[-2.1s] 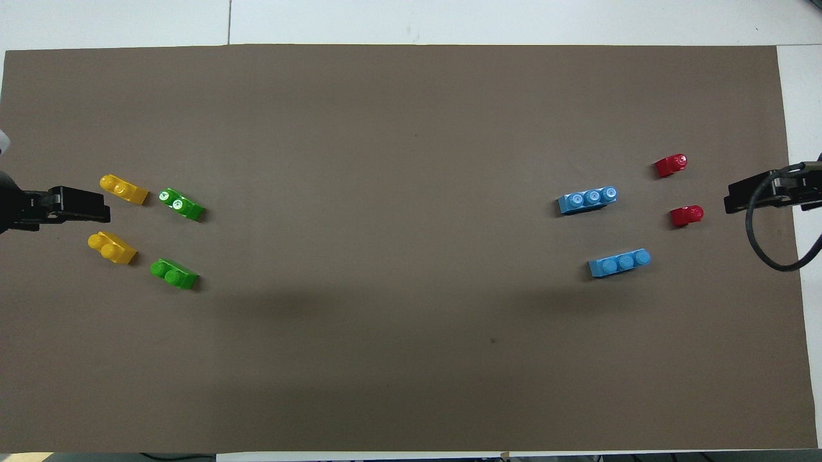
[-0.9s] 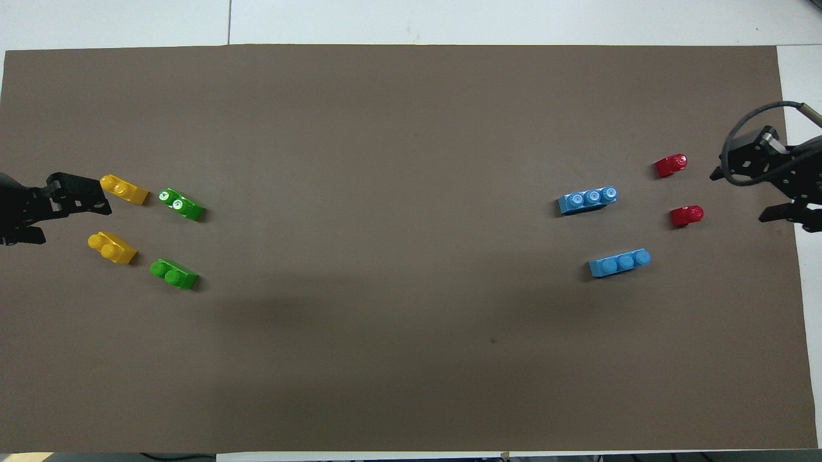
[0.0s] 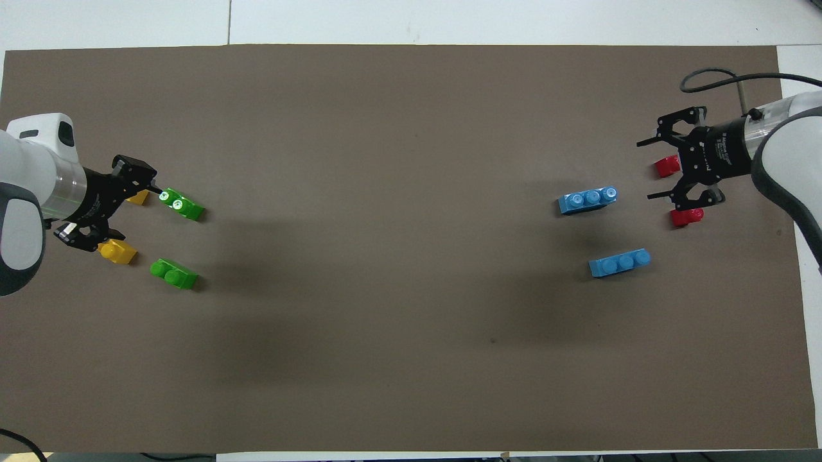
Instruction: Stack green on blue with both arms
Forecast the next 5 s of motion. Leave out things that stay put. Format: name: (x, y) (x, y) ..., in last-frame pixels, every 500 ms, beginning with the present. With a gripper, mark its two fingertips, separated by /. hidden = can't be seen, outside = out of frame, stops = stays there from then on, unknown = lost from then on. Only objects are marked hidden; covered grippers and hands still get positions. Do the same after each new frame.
green toy brick: (181, 204) (181, 204) (181, 204) (181, 204) (181, 204) (180, 206) (179, 203) (189, 190) (242, 186) (304, 198) (349, 209)
long blue toy brick: (587, 200) (587, 200) (587, 200) (587, 200) (587, 200) (584, 200) (576, 186) (495, 176) (406, 199) (402, 205) (400, 214)
robot's left gripper: (154, 189)/(120, 232) (160, 178)/(134, 220) (164, 170)/(141, 212) (176, 178)/(154, 218) (181, 188)/(160, 227) (177, 195)/(169, 212) (177, 192)/(170, 206) (178, 176)/(173, 193) (230, 176)/(227, 194) (297, 191)/(296, 210) (342, 201)/(342, 220)
robot's right gripper: (649, 193)/(639, 145) (622, 203)/(609, 162) (621, 213)/(606, 173) (618, 217)/(603, 178) (611, 217)/(598, 181) (600, 205)/(595, 190) (591, 191)/(587, 174) (503, 176)/(500, 158) (417, 205)/(414, 187) (421, 213)/(420, 196) (414, 221)/(414, 205)

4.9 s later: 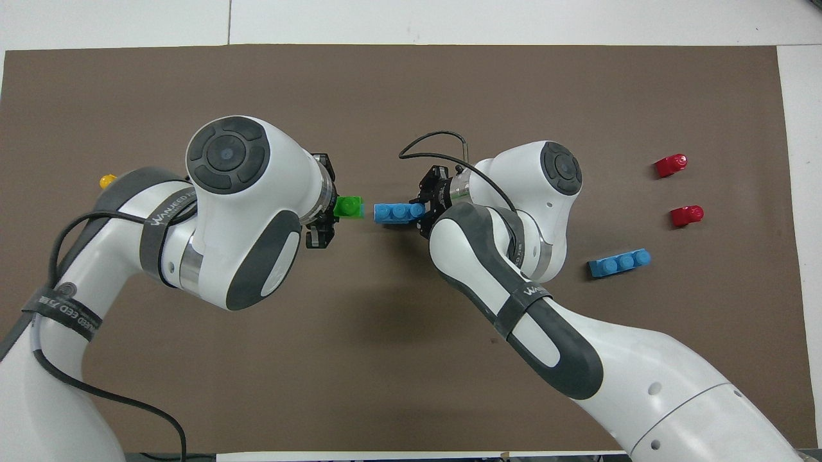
green toy brick: (343, 207) (373, 218) (380, 214) (384, 210) (386, 210) (389, 209) stops
robot's left gripper: (333, 198)/(332, 217) (364, 209)/(363, 227) (370, 209)/(370, 227) (374, 201)/(375, 219) (375, 203)/(376, 220) (383, 202)/(384, 219) (383, 200)/(383, 217) (376, 192)/(376, 221) (335, 170)/(332, 221) (266, 145)/(257, 198) (199, 137)/(177, 188)
robot's right gripper: (414, 220)/(414, 204) (416, 221)/(416, 205) (416, 219)/(416, 203) (416, 219)/(416, 203) (416, 219)/(416, 203) (416, 219)/(417, 203) (416, 219)/(416, 203) (416, 219)/(416, 203) (424, 230)/(425, 199) (438, 229)/(439, 189) (481, 222)/(470, 176)

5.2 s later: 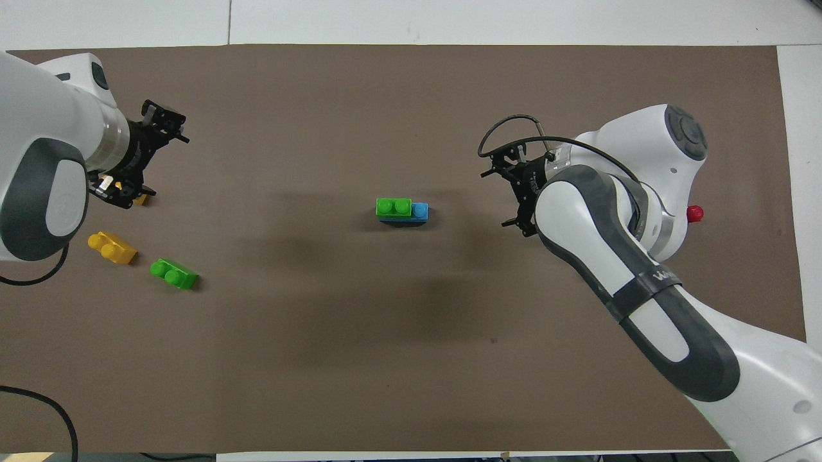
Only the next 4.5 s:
robot's left gripper: (181, 139)/(151, 187) (140, 163)/(84, 190) (124, 188)/(58, 197) (121, 222)/(53, 227) (123, 219)/(58, 225) (126, 209)/(63, 219) (120, 208)/(55, 217) stops
robot's right gripper: (504, 220)/(486, 176) (583, 208)/(549, 171) (649, 200)/(596, 182) (734, 209)/(672, 207) (782, 214)/(718, 212) (796, 217)/(730, 215) (809, 219)/(740, 218) (814, 210)/(744, 210) (815, 204)/(744, 204) (814, 204)/(744, 203)

